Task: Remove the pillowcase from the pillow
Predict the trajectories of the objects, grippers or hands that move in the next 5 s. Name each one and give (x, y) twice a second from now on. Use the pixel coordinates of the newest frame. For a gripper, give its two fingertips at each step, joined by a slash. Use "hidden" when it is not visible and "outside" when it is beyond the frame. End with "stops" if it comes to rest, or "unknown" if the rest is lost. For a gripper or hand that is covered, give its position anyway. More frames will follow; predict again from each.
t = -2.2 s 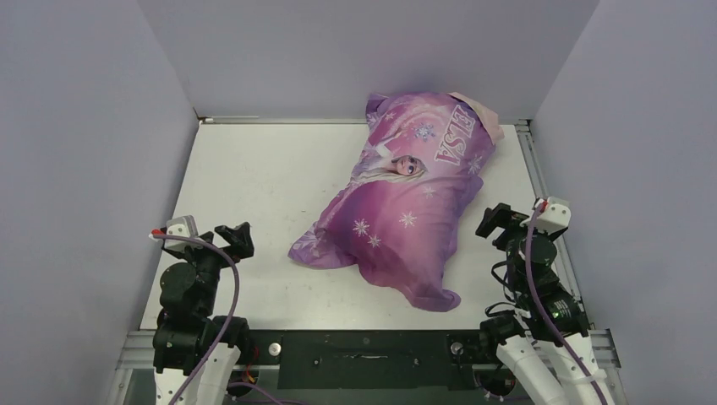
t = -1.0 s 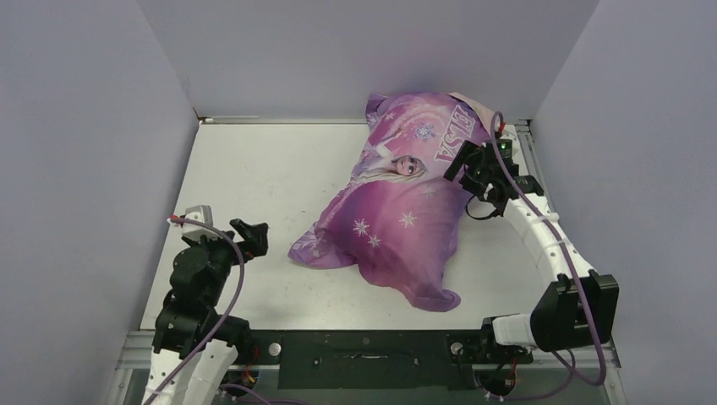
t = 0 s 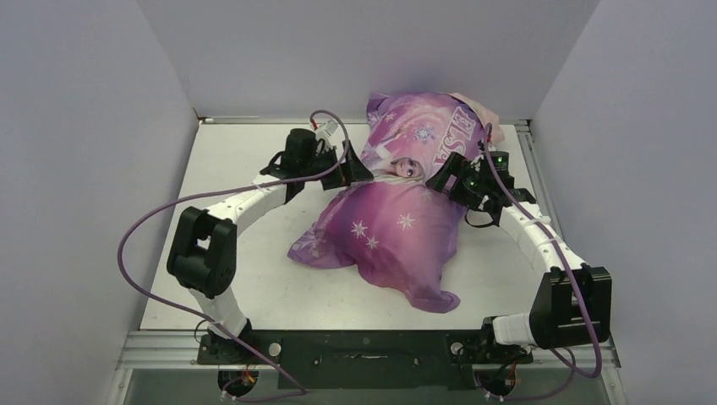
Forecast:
pink and purple pillowcase: (403, 196) (383, 217) (378, 219) (371, 221) (362, 215) (373, 182) (362, 185) (347, 201) (345, 229) (344, 227) (348, 224)
robot's left gripper: (354, 182)/(374, 176) (345, 233)/(366, 233) (312, 213)/(337, 210) (316, 217)/(341, 211) (326, 225)/(350, 218) (345, 204)/(369, 198) (327, 229)/(350, 220) (275, 208)/(303, 200) (250, 191)/(284, 184) (266, 168)/(298, 163) (285, 178)/(313, 172)
robot's right gripper: (426, 183)/(448, 195) (396, 196)/(419, 202) (428, 170)/(447, 180) (392, 184)/(403, 197) (382, 179)/(382, 179) (362, 152)/(363, 152) (339, 188)/(341, 188) (322, 202)/(341, 192) (347, 198)/(371, 187) (384, 225)/(412, 216) (398, 258)/(426, 252)

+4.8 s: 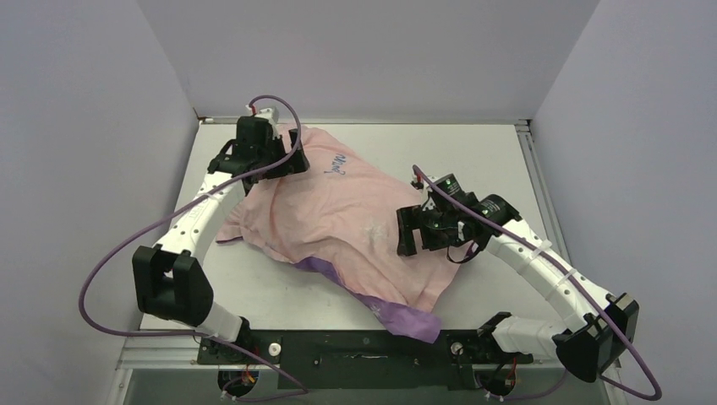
pink and purple pillowcase: (342, 228) (363, 214) (392, 218) (402, 220) (409, 217) (424, 202) stops
white pillow: hidden hidden (390, 214) (399, 217) (404, 215) (418, 199) (421, 197) (421, 197) (420, 197) stops
robot's left gripper: (279, 170)/(308, 164) (310, 188)/(335, 182) (372, 208)/(396, 209) (330, 203)/(360, 205) (318, 230)/(348, 231) (328, 185)/(357, 186) (311, 196)/(342, 196) (319, 216)/(347, 216) (316, 229)/(318, 229) (313, 239)/(313, 239) (316, 245)/(316, 245)
robot's right gripper: (399, 253)/(427, 247) (413, 232)/(441, 234) (449, 179)/(479, 185) (421, 173)/(452, 169) (368, 225)/(394, 209) (368, 227)/(395, 213) (364, 210)/(393, 199) (359, 206)/(388, 196) (377, 202)/(407, 198) (374, 204)/(403, 198) (322, 221)/(349, 201)

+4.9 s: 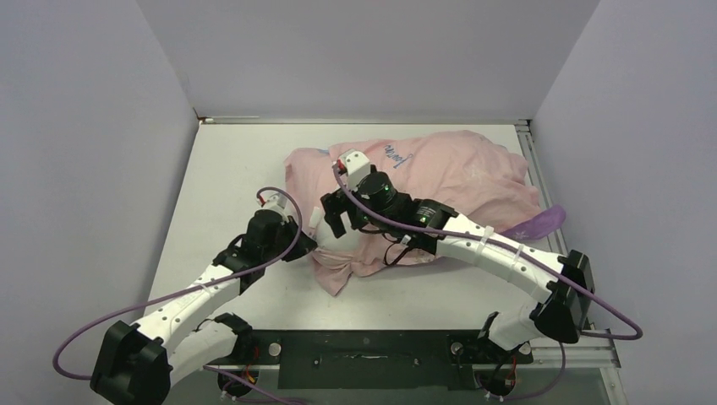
pink and purple pillowcase: (421, 199) (421, 199) (421, 199) (423, 197) (424, 198) (430, 208) (435, 208) (436, 207) stops
white pillow: (414, 197) (414, 197) (414, 197) (417, 195) (418, 196) (423, 208) stops
robot's left gripper: (316, 245)/(316, 245) (316, 246)/(316, 246) (316, 246)/(316, 246) (318, 234)/(318, 234) (318, 239)/(318, 239) (304, 241)/(322, 235) (316, 195)/(343, 198) (322, 197)/(338, 200) (298, 204)/(298, 204) (308, 215)/(308, 215) (313, 221)/(313, 221)
robot's right gripper: (326, 218)/(353, 199) (323, 238)/(348, 219) (343, 221)/(344, 220) (364, 188)/(366, 187) (373, 204)/(374, 203) (371, 244)/(371, 243) (370, 245)/(371, 244) (372, 242)/(373, 241) (380, 239)/(380, 238) (359, 230)/(372, 219) (316, 241)/(336, 215)

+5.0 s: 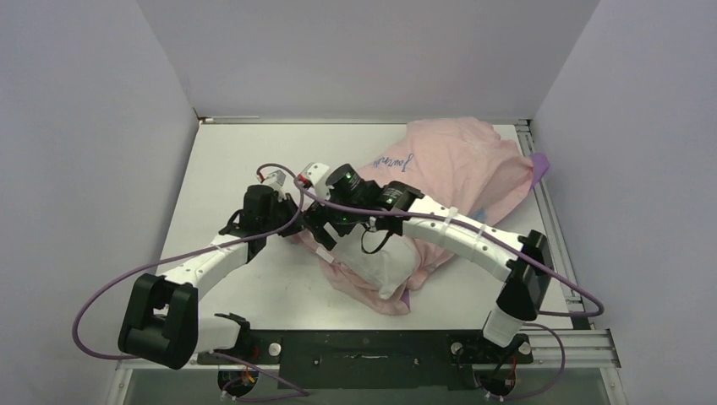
white pillow: (422, 206) (424, 206) (426, 205) (426, 199) (425, 197) (422, 197) (409, 199) stops
robot's left gripper: (313, 221)/(313, 221) (313, 224)/(313, 224) (314, 223)/(314, 223) (310, 205)/(310, 205) (340, 199)/(340, 199) (303, 179)/(320, 171) (266, 192)/(291, 182) (290, 213)/(320, 215) (334, 233)/(364, 249) (352, 233)/(381, 252) (360, 244)/(361, 244)
robot's right gripper: (316, 240)/(336, 214) (330, 236)/(353, 213) (346, 221)/(348, 219) (367, 198)/(369, 196) (358, 192)/(360, 191) (351, 186)/(352, 185) (329, 184)/(342, 178) (377, 185)/(407, 177) (408, 225)/(438, 220) (392, 241)/(419, 234) (388, 255)/(412, 247)

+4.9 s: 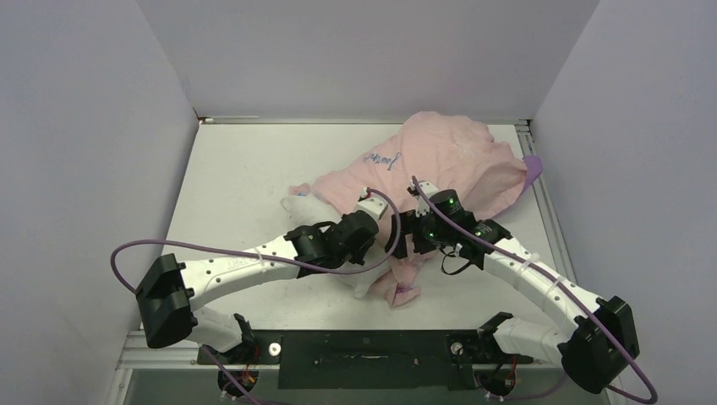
white pillow: (406, 202) (398, 198) (396, 199) (395, 199) (395, 199) (389, 201) (388, 212) (382, 223) (378, 227) (380, 234) (381, 237)
robot's left gripper: (361, 245)/(363, 246) (347, 231)/(347, 231) (330, 220)/(331, 220) (334, 221)/(334, 222) (331, 220)/(331, 220) (324, 195)/(325, 195) (342, 249)/(342, 249) (307, 201)/(328, 205) (307, 201)/(326, 198) (319, 214)/(324, 213) (321, 219)/(321, 219)
robot's right gripper: (386, 249)/(411, 240) (411, 246)/(411, 246) (414, 203)/(420, 202) (356, 234)/(374, 219) (384, 214)/(384, 214) (434, 177)/(435, 177) (433, 209)/(434, 209) (435, 207)/(453, 208) (408, 193)/(437, 186) (349, 180)/(376, 164) (322, 208)/(342, 191)

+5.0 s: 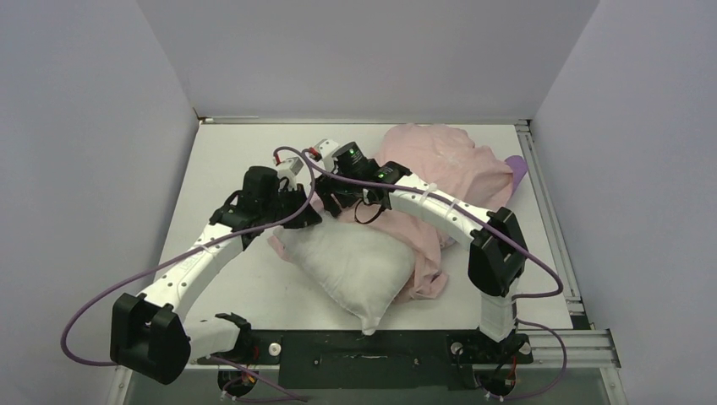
pink and purple pillowcase: (430, 196) (430, 199) (427, 213) (423, 219) (419, 216) (419, 211) (420, 207) (420, 205) (413, 196) (416, 196) (419, 199)
white pillow: (381, 237) (369, 230) (360, 225) (355, 229) (354, 228) (352, 227) (350, 225) (348, 220) (345, 213) (350, 221) (357, 237)
robot's left gripper: (320, 219)/(320, 219) (307, 196)/(307, 196) (283, 188)/(283, 188) (274, 191)/(288, 191) (300, 194)/(326, 207) (314, 231)/(341, 253) (328, 246)/(334, 250) (329, 240)/(329, 240) (300, 205)/(300, 205) (294, 209)/(294, 209) (306, 241)/(318, 245)
robot's right gripper: (326, 205)/(342, 191) (371, 161)/(371, 161) (412, 150)/(412, 150) (388, 153)/(398, 153) (372, 160)/(398, 154) (375, 235)/(404, 223) (371, 267)/(400, 256) (378, 256)/(385, 254) (408, 216)/(409, 216) (451, 192)/(451, 192) (453, 225)/(454, 225)

